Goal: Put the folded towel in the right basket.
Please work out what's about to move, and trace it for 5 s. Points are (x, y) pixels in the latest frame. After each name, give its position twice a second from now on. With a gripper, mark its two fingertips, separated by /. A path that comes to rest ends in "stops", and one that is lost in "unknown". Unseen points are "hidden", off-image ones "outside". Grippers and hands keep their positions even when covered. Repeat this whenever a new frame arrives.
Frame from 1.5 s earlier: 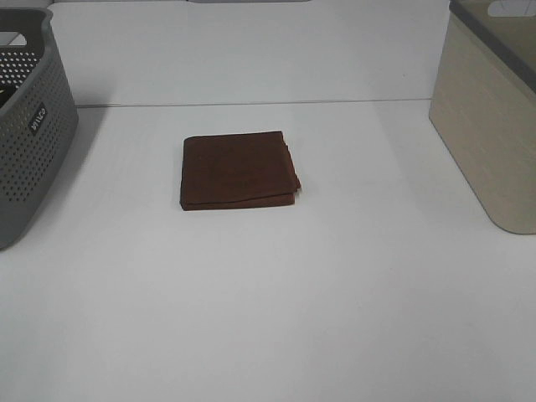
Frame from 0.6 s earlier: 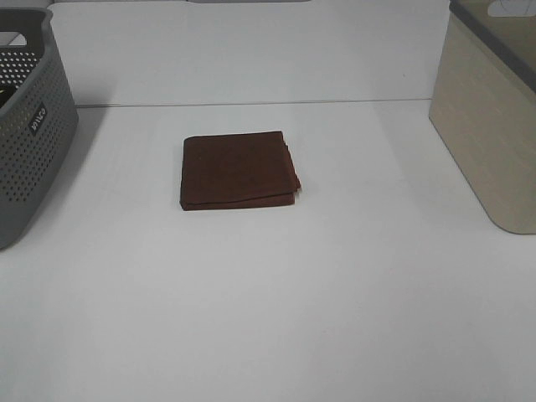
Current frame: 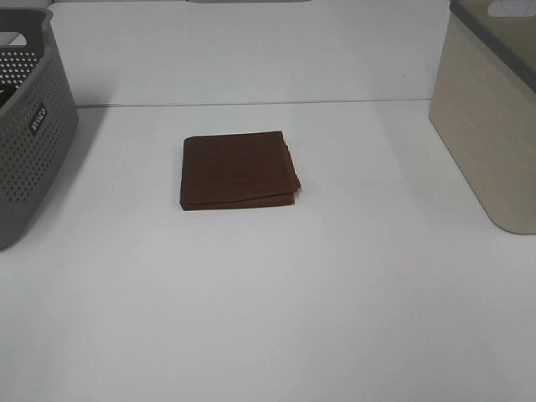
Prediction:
black robot gripper: outside outside outside outside outside outside outside (453, 32)/(505, 40) (327, 83)/(370, 89) (301, 117)/(338, 126) (275, 151)/(306, 163)

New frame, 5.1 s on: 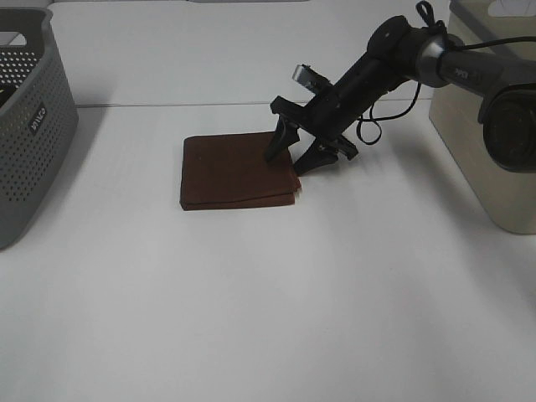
folded brown towel: (239, 170) (238, 169) (259, 140) (314, 68) (381, 6) (497, 8) hidden hidden hidden hidden hidden
black robot gripper: (268, 160)/(297, 173) (267, 163)/(284, 167) (266, 165)/(276, 164) outside outside outside outside outside outside outside outside

